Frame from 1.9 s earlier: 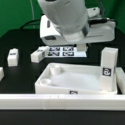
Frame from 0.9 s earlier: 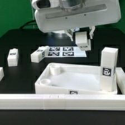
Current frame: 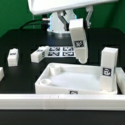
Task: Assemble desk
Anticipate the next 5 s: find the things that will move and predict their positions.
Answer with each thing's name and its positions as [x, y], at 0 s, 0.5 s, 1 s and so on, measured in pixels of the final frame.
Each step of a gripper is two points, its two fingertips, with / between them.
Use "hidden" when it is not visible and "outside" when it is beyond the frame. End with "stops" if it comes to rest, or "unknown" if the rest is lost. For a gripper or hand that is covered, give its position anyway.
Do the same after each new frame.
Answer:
white desk leg: [79, 40] [66, 44] [61, 46] [50, 52] [47, 54] [44, 57] [44, 58] [44, 58] [44, 58] [44, 59] [44, 63]
gripper: [71, 30]/[83, 28] [61, 30]/[73, 29] [54, 31]/[67, 31] [43, 38]/[55, 38] [41, 41]/[53, 41] [37, 44]/[49, 45] [37, 44]/[49, 44] [38, 44]/[49, 44] [38, 44]/[49, 45] [38, 46]/[50, 46] [39, 49]/[50, 50]

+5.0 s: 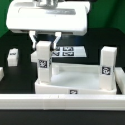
white desk leg: [44, 63] [43, 63] [43, 63] [43, 63] [43, 63] [43, 63] [43, 63] [43, 63] [43, 63] [46, 63] [50, 64]
white desk top: [77, 80] [76, 79] [76, 79] [76, 79] [76, 79] [76, 79] [76, 79] [76, 79] [76, 79] [79, 79] [82, 78]
white desk leg: [108, 69] [107, 68] [107, 68] [107, 68] [107, 68] [107, 68] [107, 68] [108, 68] [108, 68] [111, 67] [115, 65]
gripper: [39, 49]/[50, 50] [36, 50]/[52, 51] [31, 47]/[56, 48] [26, 40]/[52, 41] [27, 44]/[53, 44] [32, 47]/[58, 45] [32, 49]/[58, 48] [33, 51]/[50, 50] [36, 51]/[47, 50] [38, 50]/[49, 51] [45, 50]/[52, 52]

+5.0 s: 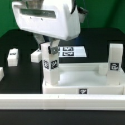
white desk leg: [50, 64] [54, 64] [51, 65] [50, 65] [50, 65] [50, 65] [50, 65] [50, 65] [51, 66] stops
gripper: [45, 50]/[52, 52] [50, 50]/[54, 53] [48, 49]/[60, 55] [44, 51]/[64, 54] [37, 53]/[63, 53] [38, 55]/[60, 53] [43, 55]/[55, 54] [42, 54]/[53, 55] [45, 54]/[51, 56] [45, 53]/[52, 57] [40, 53]/[60, 57]

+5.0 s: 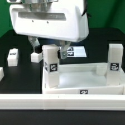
white desk top: [81, 79] [81, 79] [81, 79] [79, 79] [79, 79] [80, 79] stops
white desk leg: [114, 65] [114, 65] [114, 65] [113, 65] [112, 66] [113, 65] [114, 65] stops
gripper: [40, 53]/[60, 57] [37, 54]/[62, 56] [35, 56]/[63, 55] [39, 58]/[58, 56] [43, 58]/[55, 57] [43, 57]/[55, 58] [44, 57]/[54, 59] [45, 57]/[49, 60] [46, 56]/[52, 61] [43, 56]/[61, 62] [39, 58]/[64, 60]

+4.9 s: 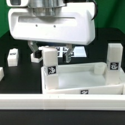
gripper: [40, 57]/[64, 61] [38, 59]/[65, 59] [42, 60]/[60, 59] [45, 60]/[57, 59] [45, 59]/[56, 60] [46, 58]/[54, 61] [48, 58]/[53, 61] [43, 57]/[63, 63] [39, 60]/[65, 61] [38, 61]/[65, 59] [37, 61]/[64, 58]

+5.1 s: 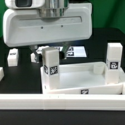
white desk top: [80, 79] [80, 79] [80, 79] [80, 79] [80, 78] [80, 78] [80, 78] [80, 78] [80, 78] [81, 80] [83, 81]
white desk leg: [113, 64] [113, 64] [113, 64] [113, 63] [113, 63] [113, 63] [113, 63] [113, 63] [113, 63] [115, 65] [116, 67]
gripper: [39, 61]/[62, 58] [45, 61]/[56, 59] [45, 60]/[57, 60] [45, 60]/[56, 60] [48, 58]/[56, 61] [46, 57]/[60, 62] [41, 58]/[66, 61] [39, 60]/[66, 59] [38, 60]/[64, 57] [45, 60]/[58, 58] [45, 59]/[57, 58]

